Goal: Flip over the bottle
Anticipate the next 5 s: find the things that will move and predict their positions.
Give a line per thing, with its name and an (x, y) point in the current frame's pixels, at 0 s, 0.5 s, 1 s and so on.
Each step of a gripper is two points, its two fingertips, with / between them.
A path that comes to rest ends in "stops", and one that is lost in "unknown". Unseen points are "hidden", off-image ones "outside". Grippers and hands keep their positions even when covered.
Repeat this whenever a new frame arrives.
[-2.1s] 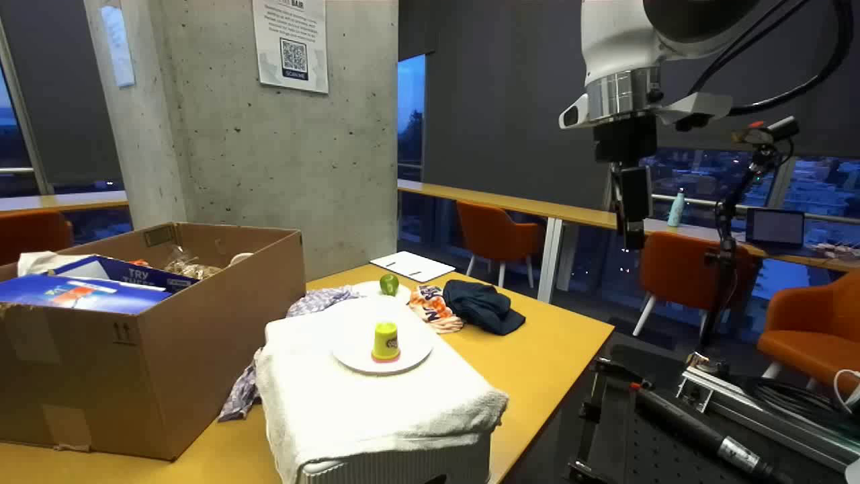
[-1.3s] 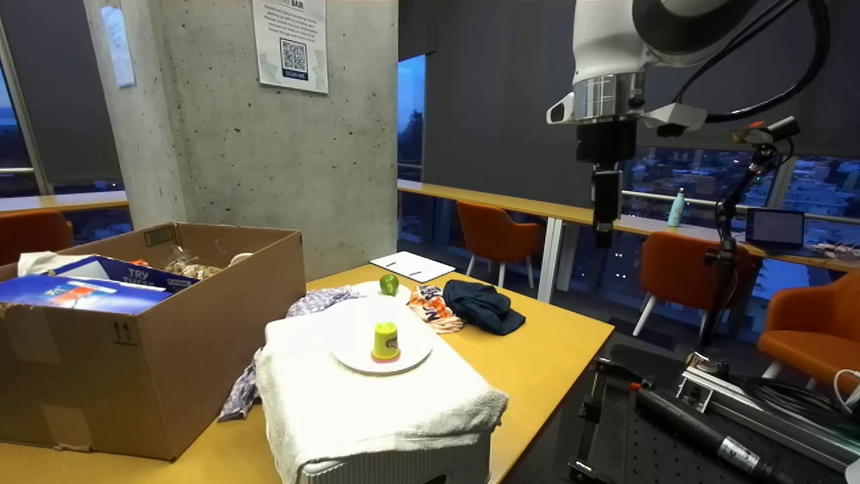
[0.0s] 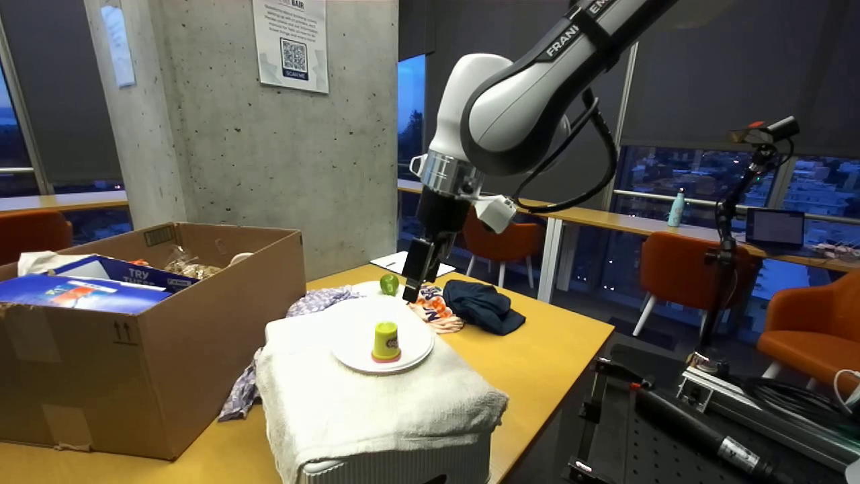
yellow Play-Doh tub with pink lid: (386, 342) (386, 342) (386, 342) (386, 341) (390, 329) (390, 306) (397, 287) (406, 292) (405, 314) (406, 331) (402, 338)
gripper: (429, 281)/(412, 300) (409, 311)/(389, 332) (393, 323)/(372, 345) (384, 332)/(374, 342) (386, 321)/(377, 330) (382, 279)/(374, 289) (397, 270)/(389, 285) (402, 275)/(395, 292) (399, 303)/(393, 322) (394, 311)/(386, 334) (399, 293)/(380, 335)

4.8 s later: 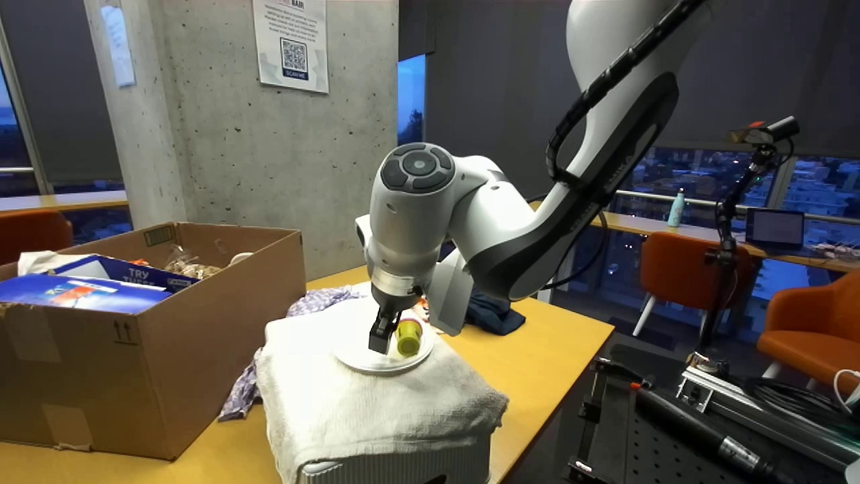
yellow Play-Doh tub with pink lid: (408, 337) (393, 340) (370, 343) (362, 343) (361, 344) (361, 344) (363, 344) (364, 343) (364, 343) (368, 335) (365, 294)
gripper: (396, 306)/(382, 344) (414, 255)/(389, 290) (425, 238)/(389, 254) (411, 280)/(367, 287) (416, 314)/(372, 326) (411, 324)/(368, 339) (399, 335)/(356, 352) (392, 334)/(349, 350) (388, 333)/(351, 347) (378, 333)/(359, 341) (374, 290)/(357, 298)

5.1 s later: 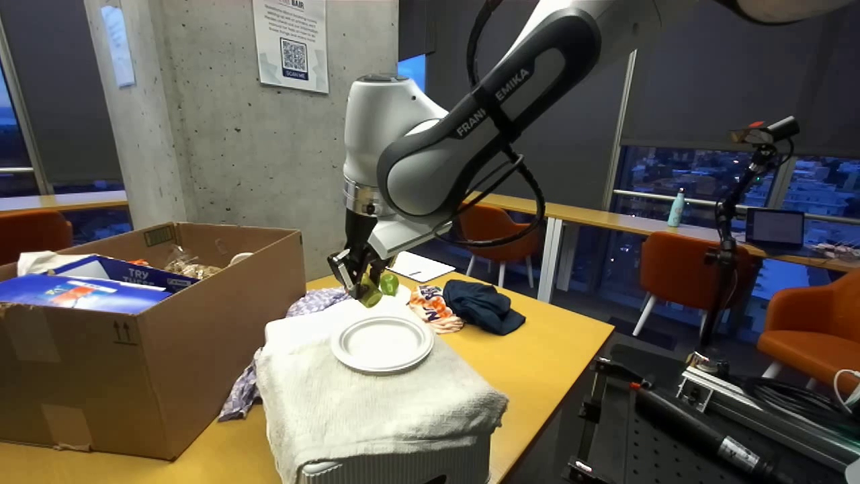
yellow Play-Doh tub with pink lid: (364, 289) (354, 288) (367, 292) (377, 299) (387, 306) (386, 313) (378, 318) (370, 324) stops
gripper: (373, 287)/(356, 296) (361, 277)/(342, 290) (374, 281)/(356, 294) (384, 295)/(367, 310) (395, 292)/(378, 306) (392, 280)/(374, 293) (377, 293)/(358, 305) (378, 296)/(352, 311) (386, 291)/(344, 317) (376, 246)/(333, 266) (381, 188)/(337, 199)

